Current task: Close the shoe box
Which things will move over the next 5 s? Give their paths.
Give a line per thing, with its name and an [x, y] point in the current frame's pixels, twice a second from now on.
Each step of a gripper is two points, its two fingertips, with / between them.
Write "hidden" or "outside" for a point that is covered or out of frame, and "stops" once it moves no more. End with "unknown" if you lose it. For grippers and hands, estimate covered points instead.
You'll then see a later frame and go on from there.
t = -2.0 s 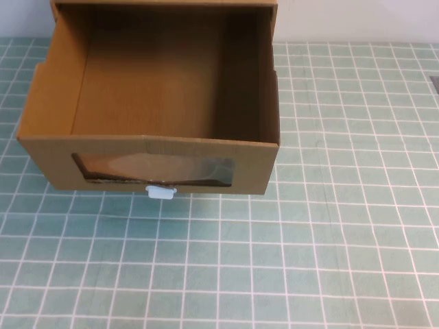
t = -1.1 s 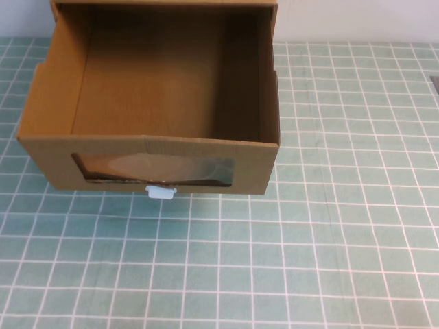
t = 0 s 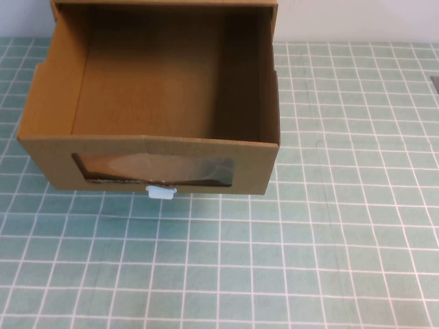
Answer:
right gripper: outside outside outside outside outside outside outside [362, 37]/[363, 22] [234, 114]/[235, 103] [129, 222]/[132, 211] [162, 208]/[167, 203]

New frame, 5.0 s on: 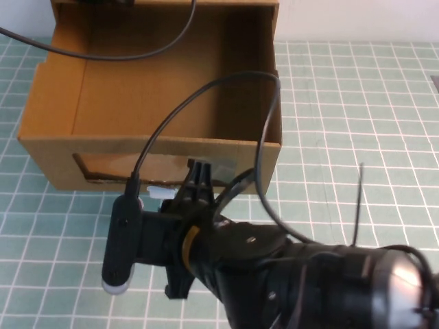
brown cardboard shoe box drawer: [154, 100] [156, 97] [160, 70] [163, 53] [165, 48] [166, 49] [166, 48] stops
right gripper: [162, 208]/[167, 203] [167, 190]/[172, 186] [167, 141]/[173, 137] [173, 107]/[179, 103] [175, 93]/[180, 89] [164, 85]/[170, 81] [151, 86]/[155, 80] [154, 102]/[157, 93] [146, 70]/[150, 60] outside outside

